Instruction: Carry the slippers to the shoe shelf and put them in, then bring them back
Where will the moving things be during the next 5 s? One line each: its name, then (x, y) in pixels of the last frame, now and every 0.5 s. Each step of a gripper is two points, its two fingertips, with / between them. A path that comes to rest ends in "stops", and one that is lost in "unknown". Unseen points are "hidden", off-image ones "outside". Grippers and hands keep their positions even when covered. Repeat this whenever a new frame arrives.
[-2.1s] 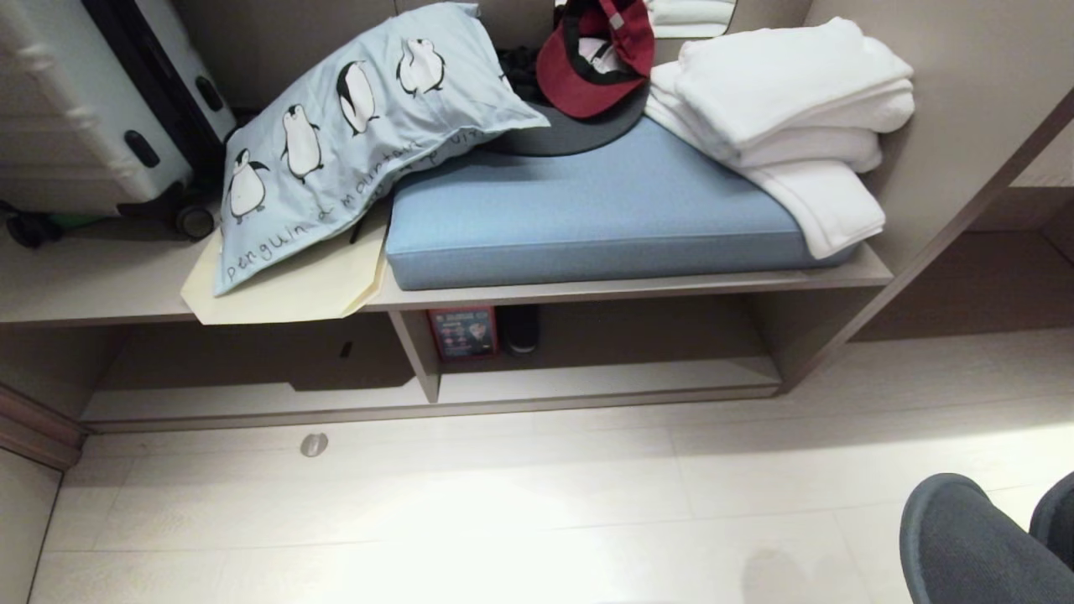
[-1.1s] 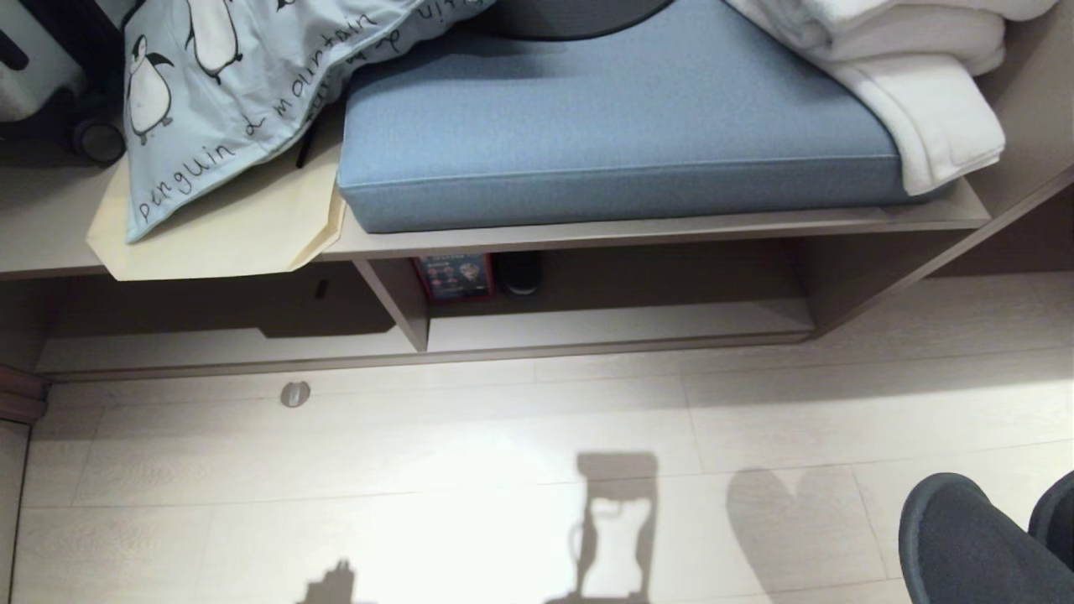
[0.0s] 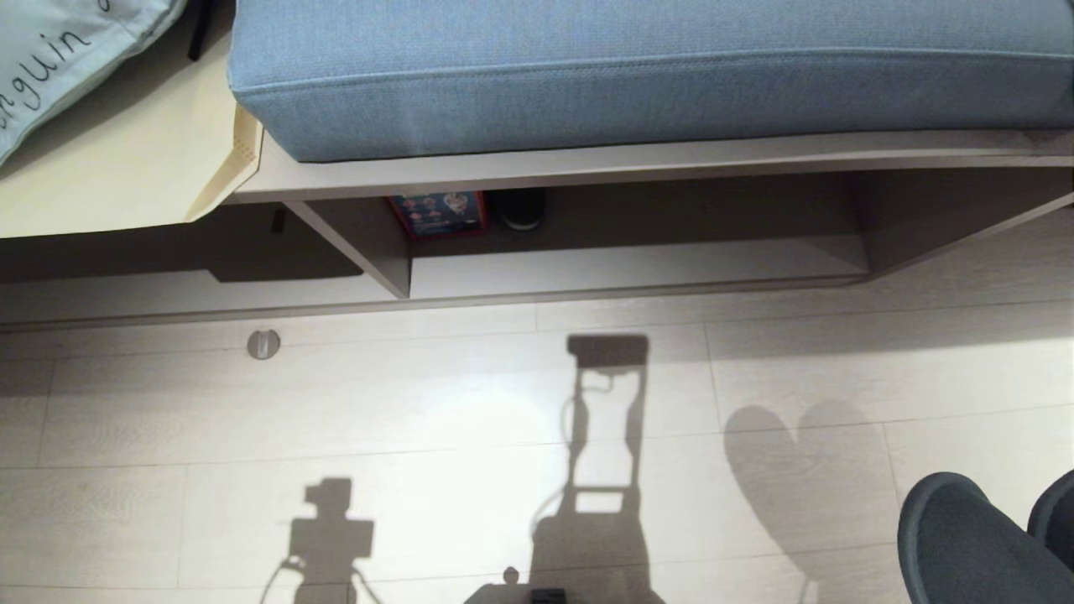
dark slipper: (982, 552) (982, 552) (980, 552) (980, 552) (980, 552) (980, 552) (980, 552) (980, 552) (991, 548) (1047, 488) (1020, 361)

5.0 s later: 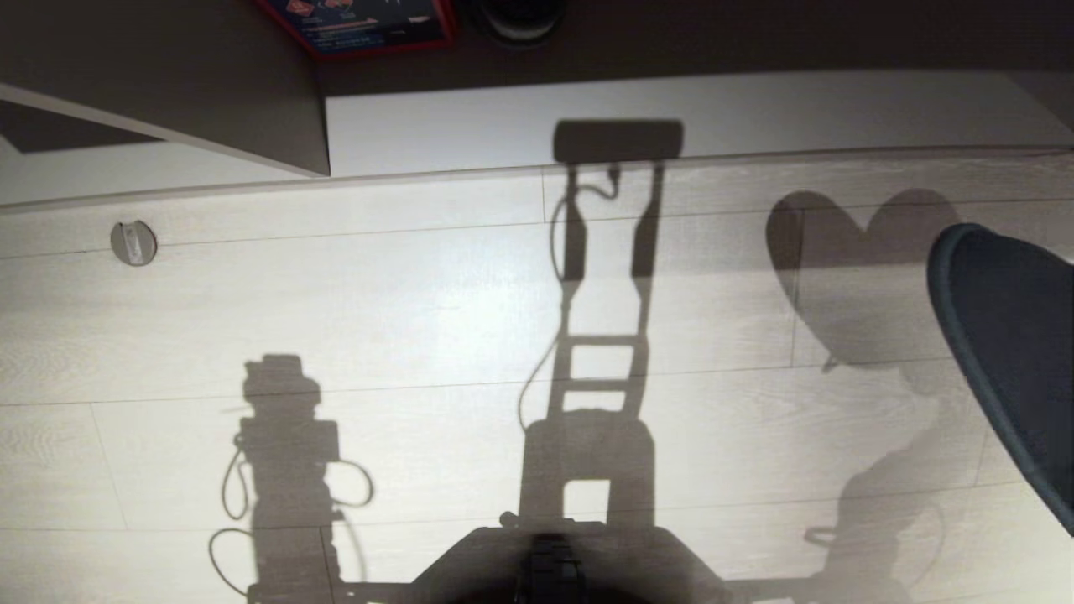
dark slipper: (1020, 361) (985, 350) (947, 318) (925, 258) (910, 200) (893, 151) (885, 108) (889, 79) (885, 73) (874, 72) (873, 72)
dark slipper: hidden (1050, 319) (1039, 309) (1025, 266) (1012, 210) (998, 162) (989, 122) (988, 95) (984, 88) stops
robot's right gripper: outside (998, 366)/(1002, 366) (968, 318)/(972, 318) (959, 254)/(963, 254) (951, 198)/(955, 198) (926, 165)/(930, 165) (950, 89)/(954, 89) (957, 43)/(961, 43) (949, 40)/(953, 40) (917, 40)/(981, 42) (913, 30)/(1008, 34)

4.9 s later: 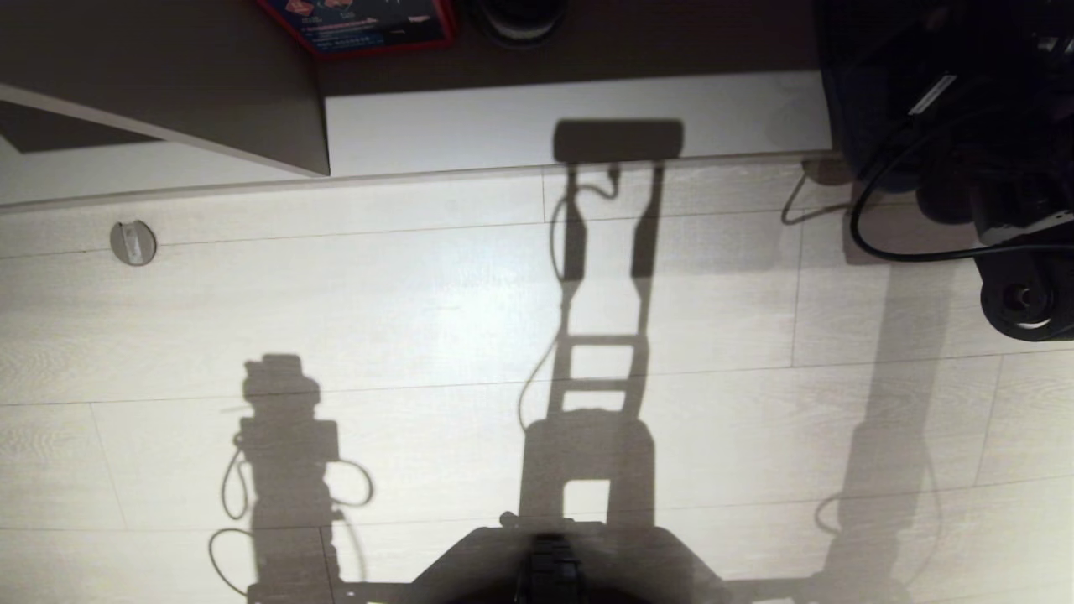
robot's right gripper: (913, 29)/(1006, 34) (902, 52)/(1007, 55) (909, 56)/(1022, 59) (928, 66)/(1048, 68) (986, 77)/outside (1071, 155)/outside outside outside outside outside outside

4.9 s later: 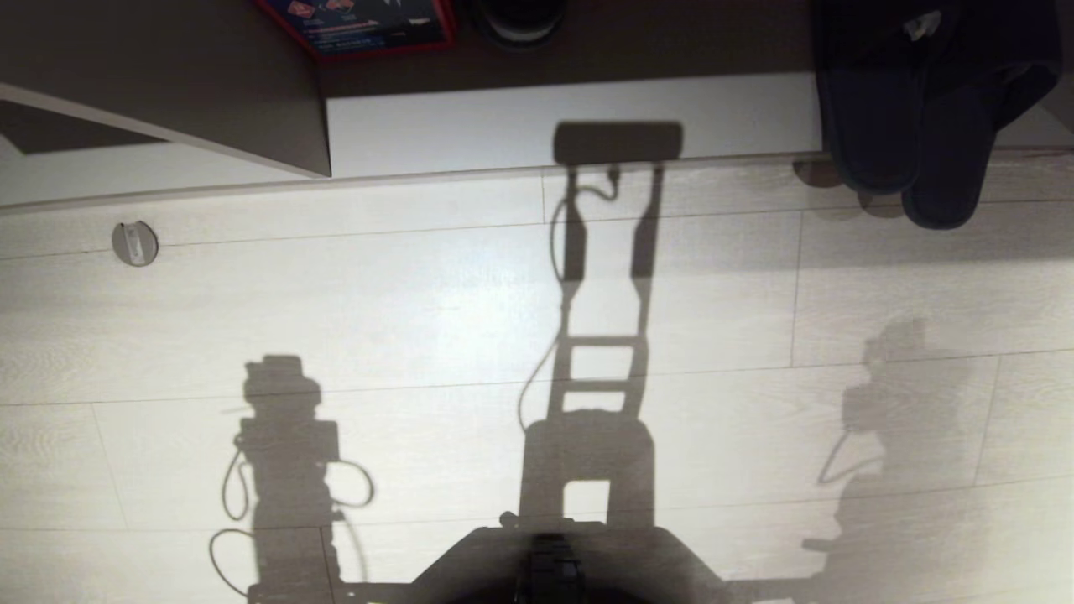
robot's right gripper: outside outside outside outside outside (1059, 534)/(1062, 533) (1031, 451)/(1035, 450) (1033, 375)/(1036, 375) (991, 343)/(1050, 344) (989, 288)/outside (962, 278)/outside

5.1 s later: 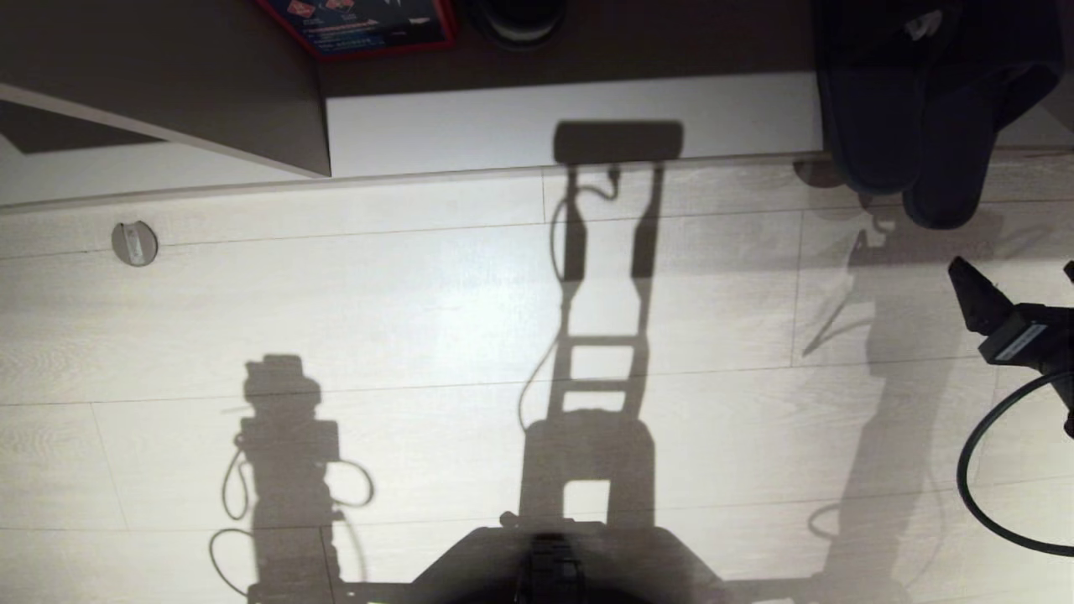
robot's right gripper: (959, 274)/outside (947, 232)/(1064, 238) (957, 181)/(1072, 200) (948, 160)/(1059, 187) (904, 116)/(1017, 135) (898, 97)/(1011, 113) (891, 84)/(1004, 97) (883, 67)/(995, 79) (875, 57)/(986, 68) (884, 43)/(996, 55) (879, 42)/(988, 53)

